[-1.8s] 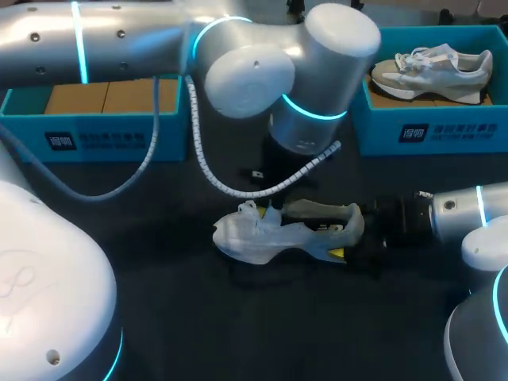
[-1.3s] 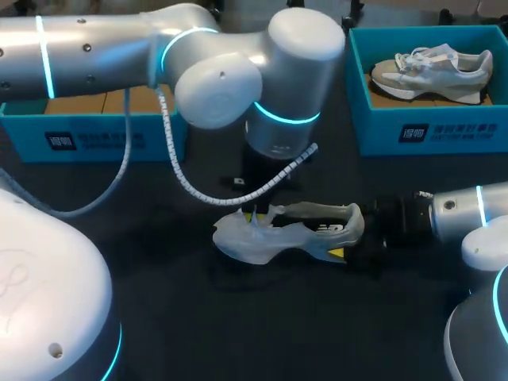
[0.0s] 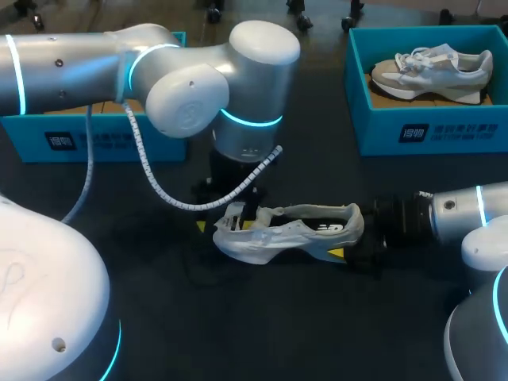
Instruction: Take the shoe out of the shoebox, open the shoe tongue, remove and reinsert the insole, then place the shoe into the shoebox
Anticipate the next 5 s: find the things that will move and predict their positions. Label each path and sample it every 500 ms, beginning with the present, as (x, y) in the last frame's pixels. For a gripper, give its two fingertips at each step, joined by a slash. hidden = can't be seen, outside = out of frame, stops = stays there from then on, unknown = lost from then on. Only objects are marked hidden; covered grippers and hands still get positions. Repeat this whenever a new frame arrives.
robot's left gripper: (205, 227)/(239, 227) (194, 231)/(229, 229) (197, 216)/(239, 216) (218, 191)/(260, 202) (244, 176)/(270, 196) (273, 181)/(275, 187) (289, 182)/(289, 183) (285, 182)/(285, 183) (296, 193)/(296, 194) (310, 205)/(310, 205) (312, 202)/(312, 203)

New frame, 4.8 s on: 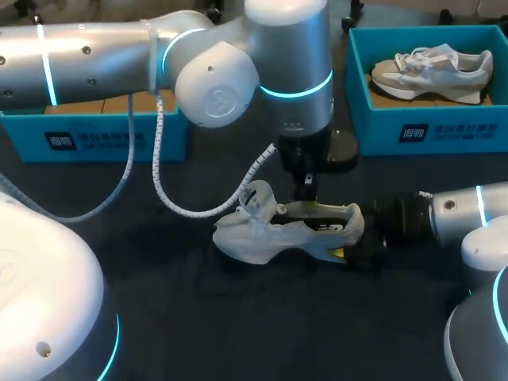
blue and black insole: (292, 229) (292, 229) (292, 229) (292, 229) (292, 229) (292, 229) (292, 229) (292, 229) (293, 226) (294, 223) (297, 219)
robot's left gripper: (311, 203)/(310, 204) (316, 209)/(316, 210) (321, 225)/(321, 225) (318, 231)/(318, 232) (316, 231)/(313, 242) (314, 233)/(310, 247) (310, 241)/(310, 243) (310, 237)/(309, 238) (305, 223)/(305, 224) (304, 214)/(304, 215) (308, 212)/(308, 213)

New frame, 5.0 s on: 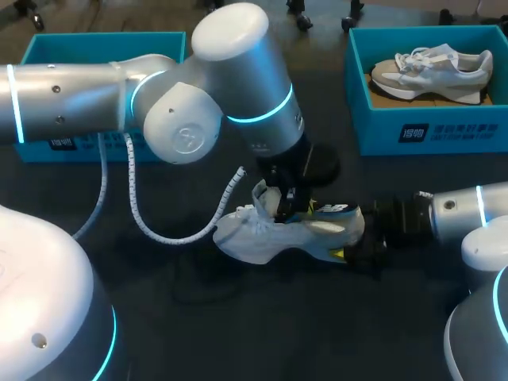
blue and black insole: (297, 219) (306, 221) (307, 222) (307, 222) (308, 222) (308, 222) (311, 221) (320, 214) (334, 198) (348, 177) (348, 155)
robot's left gripper: (308, 212)/(308, 213) (319, 215)/(319, 216) (326, 210)/(323, 223) (326, 211)/(322, 228) (330, 211)/(327, 228) (327, 212)/(325, 232) (328, 219)/(328, 222) (336, 209)/(336, 211) (355, 194)/(355, 196) (368, 171)/(368, 174) (377, 148)/(377, 150)

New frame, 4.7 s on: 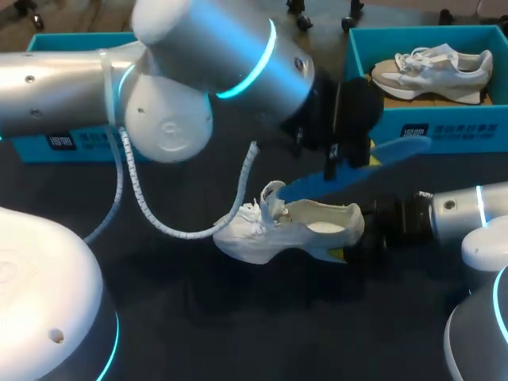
blue and black insole: (354, 169) (345, 146) (336, 130) (335, 127) (350, 130) (360, 127) (350, 125) (321, 135) (292, 145) stops
robot's left gripper: (375, 161)/(375, 164) (373, 138)/(373, 141) (350, 118)/(350, 120) (351, 115)/(351, 118) (358, 110)/(358, 113) (385, 111)/(385, 112) (364, 93)/(364, 94) (316, 99)/(316, 100) (292, 102)/(292, 102) (298, 108)/(298, 108) (299, 106)/(298, 106)

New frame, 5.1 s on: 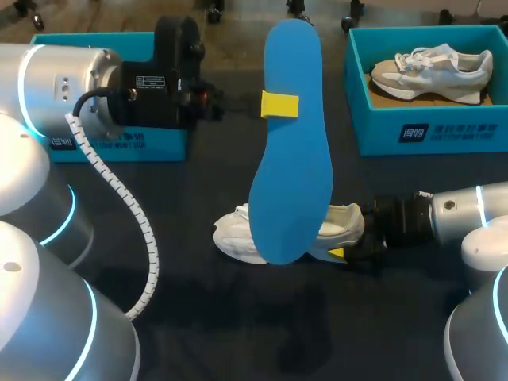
robot's right gripper: (329, 252)/(330, 221) (329, 254)/(331, 218) (339, 249)/(340, 215) (352, 243)/(355, 208) (360, 237)/(363, 202) (356, 230)/(362, 195) (348, 229)/(354, 193) (344, 225)/(347, 189) (338, 225)/(340, 189) (337, 225)/(339, 189) (328, 217)/(330, 182)

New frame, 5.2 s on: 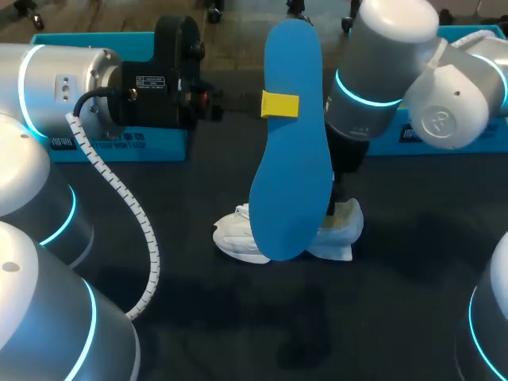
white sneaker: (288, 230) (288, 230) (288, 231) (287, 233) (289, 223) (290, 214) (287, 210) (300, 211) (298, 217) stops
robot's right gripper: (321, 216)/(321, 182) (308, 224)/(305, 192) (308, 225)/(307, 214) (308, 223)/(308, 222) (314, 213)/(314, 213) (311, 216)/(312, 215) (308, 217)/(309, 217) (316, 228)/(317, 228) (315, 236)/(316, 236) (300, 232)/(316, 233) (286, 204)/(321, 215)

